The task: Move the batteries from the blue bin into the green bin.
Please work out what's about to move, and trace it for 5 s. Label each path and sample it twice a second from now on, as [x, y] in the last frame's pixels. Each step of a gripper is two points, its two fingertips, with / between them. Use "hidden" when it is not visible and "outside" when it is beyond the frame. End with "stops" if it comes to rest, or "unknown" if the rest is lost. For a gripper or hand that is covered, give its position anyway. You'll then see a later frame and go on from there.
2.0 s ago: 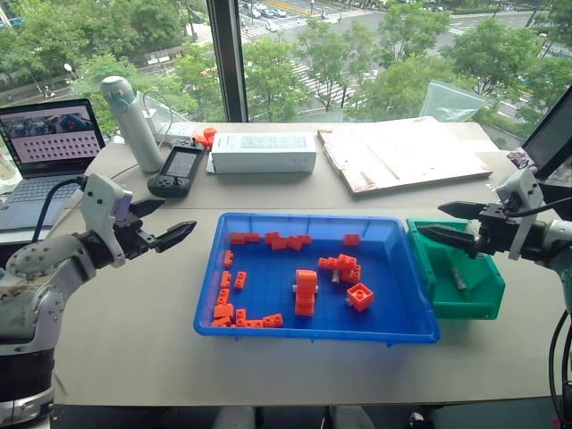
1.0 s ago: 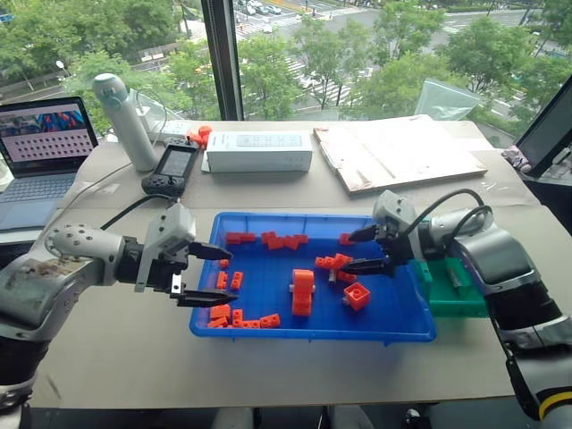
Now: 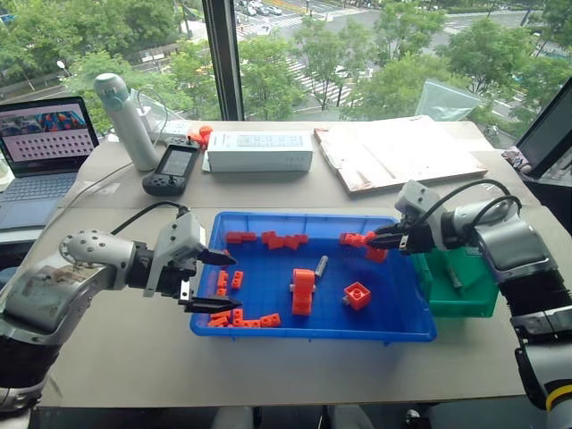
red stepped block: [365, 245] [363, 258] [363, 258] [363, 258] [361, 259] [364, 259] [364, 259] hidden [364, 259] stops
red hollow square block: [357, 296] [357, 296] [357, 296] [357, 294] [351, 246] [340, 242] [329, 241] [325, 241] stops
gray battery: [321, 266] [306, 260] [307, 260] [312, 262] stops
gray battery: [354, 297] [354, 297] [354, 297] [352, 295] [346, 287] [348, 287] [348, 287] [377, 275] [446, 242] [440, 273] [436, 286]
left gripper: [238, 262]/[243, 304] [240, 262]/[245, 303] [240, 260]/[244, 301] [239, 261]/[243, 302] [240, 261]/[244, 302] [242, 260]/[247, 301] [245, 257]/[252, 299] [266, 233]/[274, 274] [294, 203]/[301, 243] [270, 216]/[279, 254] [260, 223]/[272, 261]
right gripper: [373, 232]/[366, 243] [362, 231]/[355, 260] [352, 269]/[355, 303] [356, 279]/[351, 302] [349, 232]/[344, 255] [347, 245]/[341, 264] [343, 272]/[339, 287] [374, 271]/[370, 280] [446, 238]/[440, 246] [358, 235]/[356, 255] [319, 240]/[320, 262]

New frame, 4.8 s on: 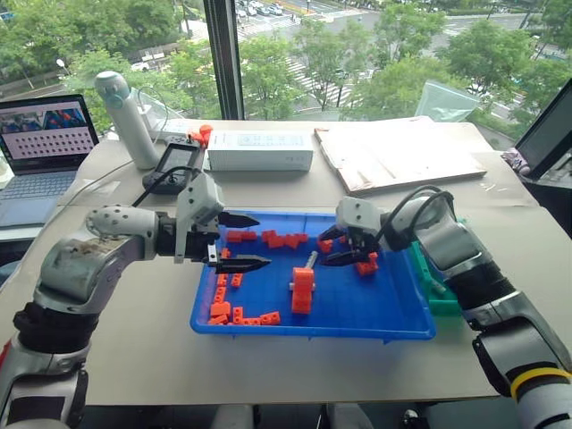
red rounded block: [303, 282] [301, 282] [298, 282] [298, 282] [297, 283] [300, 283] [301, 283] [322, 262] [339, 251] stops
gray battery: [311, 261] [318, 258] [325, 254] [396, 237] [453, 238] [468, 243] [470, 240] hidden hidden [468, 240] [469, 240]
gray battery: hidden hidden hidden [450, 275] [440, 273] [435, 274] hidden [442, 276] [441, 276] hidden hidden
left gripper: [260, 223]/[272, 261] [259, 223]/[272, 262] [258, 223]/[273, 263] [279, 213]/[291, 252] [283, 213]/[295, 251] [269, 220]/[282, 259] [263, 224]/[277, 263] stops
right gripper: [318, 238]/[320, 263] [320, 242]/[320, 261] [322, 247]/[319, 259] [394, 233]/[388, 241] [401, 213]/[392, 232] [336, 227]/[329, 256] [313, 256]/[309, 278] [326, 247]/[322, 264] [333, 243]/[330, 270] [319, 268]/[320, 302] [312, 287]/[311, 306]

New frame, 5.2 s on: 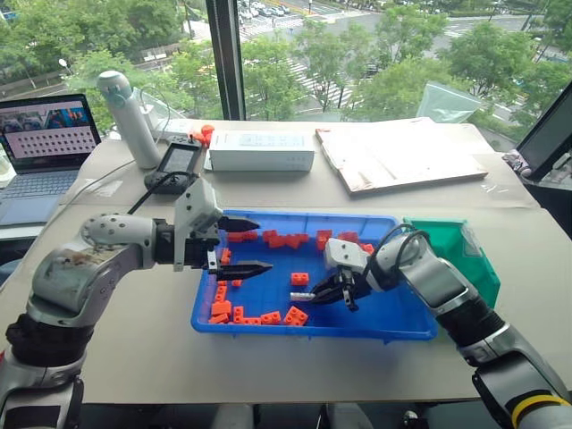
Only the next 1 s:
gray battery: [303, 297] [370, 286] [448, 277]
left gripper: [259, 226]/[273, 265] [275, 218]/[287, 257] [291, 206]/[303, 242]
right gripper: [311, 290]/[308, 300] [377, 265]/[369, 279] [452, 237]/[437, 256]

